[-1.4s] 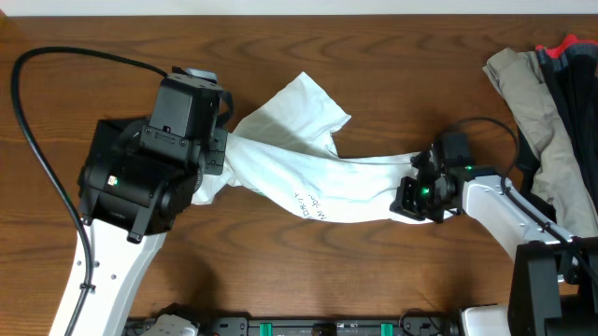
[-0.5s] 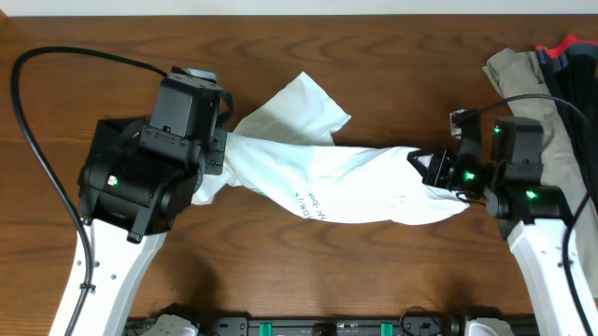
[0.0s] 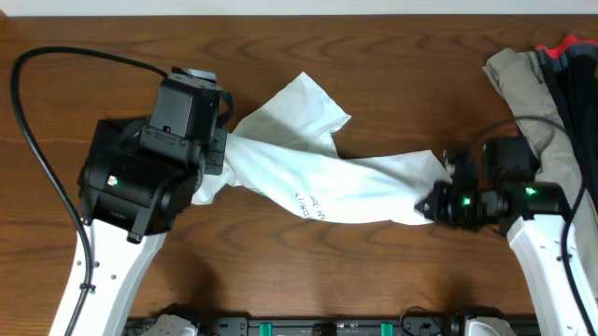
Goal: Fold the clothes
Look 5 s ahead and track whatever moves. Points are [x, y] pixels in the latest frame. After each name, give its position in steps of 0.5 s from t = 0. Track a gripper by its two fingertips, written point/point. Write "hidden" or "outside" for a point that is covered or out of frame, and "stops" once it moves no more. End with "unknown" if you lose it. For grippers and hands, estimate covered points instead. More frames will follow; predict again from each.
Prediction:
white T-shirt with robot print: [320, 165] [322, 168] [324, 170] [325, 171] [325, 171] [325, 171] [325, 171] [325, 171] [325, 169] [323, 164] [336, 149]
robot's left gripper: [191, 128]/[193, 128] [192, 125]/[193, 125] [192, 125]/[193, 125] [192, 125]/[193, 125] [192, 125]/[193, 125] [192, 125]/[193, 125] [192, 125]/[193, 125] [192, 125]/[193, 125] [192, 126]/[193, 126] [183, 128]/[184, 128] [162, 128]/[164, 128]
robot's right gripper: [417, 208]/[417, 208] [422, 226]/[423, 226] [397, 203]/[402, 206] [388, 232]/[402, 237] [364, 253]/[389, 257] [360, 251]/[375, 256] [348, 255]/[371, 264] [358, 250]/[369, 255] [377, 243]/[377, 243] [415, 167]/[415, 167] [484, 104]/[484, 104]

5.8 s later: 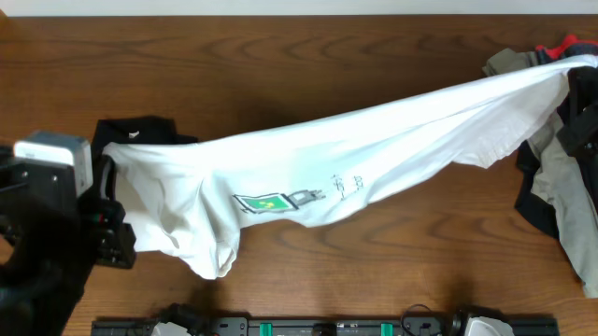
white T-shirt with robot print: [329, 161] [320, 181] [324, 199] [349, 165] [349, 158] [344, 163] stops
robot's left gripper: [116, 147]/[118, 148] [103, 177]/[105, 177] [76, 189]/[78, 189] [211, 24]/[213, 25] outside/[234, 11] [82, 59]/[161, 67] [166, 125]/[214, 131] [225, 137]/[244, 140] [240, 154]/[255, 157] [251, 156]/[252, 156] [233, 155]/[234, 155]
robot's right gripper: [577, 69]/[577, 69] [576, 90]/[576, 90] [593, 133]/[593, 133] [541, 73]/[542, 73] [487, 53]/[510, 63] [509, 64]/[545, 77] [509, 107]/[551, 121] [470, 133]/[505, 143] [459, 150]/[490, 160] [462, 149]/[481, 155] [447, 170]/[453, 172]

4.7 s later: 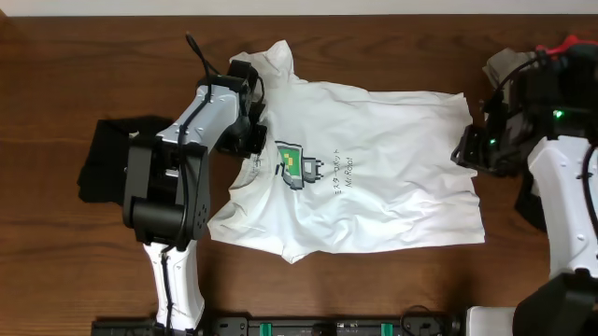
white T-shirt with robot print: [344, 163] [342, 163] [337, 164] [338, 166] [340, 166] [340, 166] [353, 156] [361, 150] [363, 149] [355, 144] [345, 137]
robot's left gripper: [247, 156]/[248, 156] [227, 155]/[228, 155] [207, 158]/[208, 158] [190, 158]/[191, 158] [173, 129]/[187, 126] [221, 117]/[231, 117] [222, 127]/[231, 127] [219, 129]/[234, 129] [237, 125]/[240, 125] [242, 126]/[243, 126] [205, 101]/[211, 101]
robot's right gripper: [453, 156]/[469, 161] [445, 176]/[447, 177] [448, 178]/[448, 178] [468, 178]/[469, 178] [470, 159]/[482, 166] [464, 126]/[464, 126] [466, 114]/[466, 114] [466, 89]/[479, 96] [494, 71]/[511, 81] [484, 85]/[500, 95] [442, 98]/[462, 105]

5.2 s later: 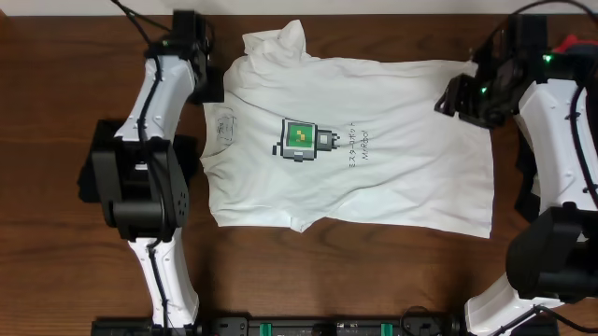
white T-shirt with robot print: [345, 137] [345, 137] [345, 137] [345, 137] [343, 141] [338, 151] stops
robot's left gripper: [187, 95]/[214, 95] [149, 117]/[176, 115] [166, 182]/[188, 177] [223, 242]/[240, 236] [229, 224]/[248, 218] [238, 246]/[239, 245] [232, 208]/[233, 208] [229, 182]/[240, 178] [245, 220]/[260, 217] [247, 224]/[266, 224] [273, 232]/[293, 232]
robot's right gripper: [436, 110]/[458, 119] [440, 132]/[464, 140] [435, 165]/[464, 172] [413, 170]/[440, 175] [412, 168]/[440, 174] [413, 168]/[441, 174] stops

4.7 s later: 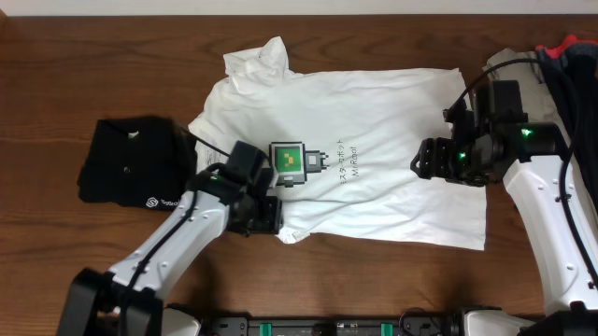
white T-shirt with robot print: [335, 150] [335, 150] [334, 149] [333, 145] [333, 144] [333, 144] [333, 144] [331, 147] [326, 154] [324, 159] [323, 161]
robot's left gripper: [264, 223]/[284, 225] [284, 240]/[286, 240] [287, 199]/[288, 199] [278, 173]/[279, 174] [260, 170]/[277, 173] [276, 198]/[289, 203] [269, 198]/[282, 204] [274, 202]/[275, 202] [262, 199]/[263, 200] [256, 206]/[257, 207] [256, 206]/[257, 207]
robot's right gripper: [413, 165]/[444, 171] [413, 165]/[444, 171] [414, 165]/[446, 170] [414, 165]/[446, 171] [414, 166]/[446, 172] [414, 166]/[447, 172] [414, 166]/[447, 172] [414, 167]/[446, 173] [417, 166]/[452, 172] [418, 174]/[453, 180] [420, 189]/[421, 190]

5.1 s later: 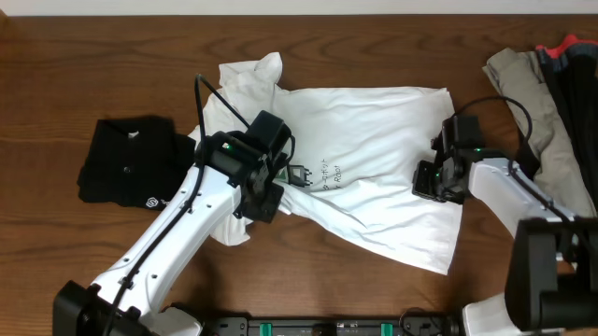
white T-shirt with robot print: [323, 161] [331, 160] [346, 158] [356, 159] [347, 150] [326, 141] [320, 139] [366, 138] stops
robot's left gripper: [256, 208]/[257, 208] [249, 219]/[250, 220] [240, 224]/[249, 228] [262, 185]/[263, 185] [258, 148]/[258, 148] [213, 134]/[229, 133] [209, 148]/[227, 148] [250, 202]/[267, 205] [288, 232]/[299, 236] [298, 280]/[299, 281] [290, 253]/[311, 264]
robot's right gripper: [420, 189]/[421, 190] [437, 173]/[437, 173] [460, 166]/[465, 169] [455, 140]/[471, 148] [420, 148]/[438, 153] [388, 161]/[411, 163] [409, 151]/[409, 151] [454, 139]/[464, 143] [457, 114]/[472, 121] [465, 107]/[481, 113] [464, 108]/[481, 115]

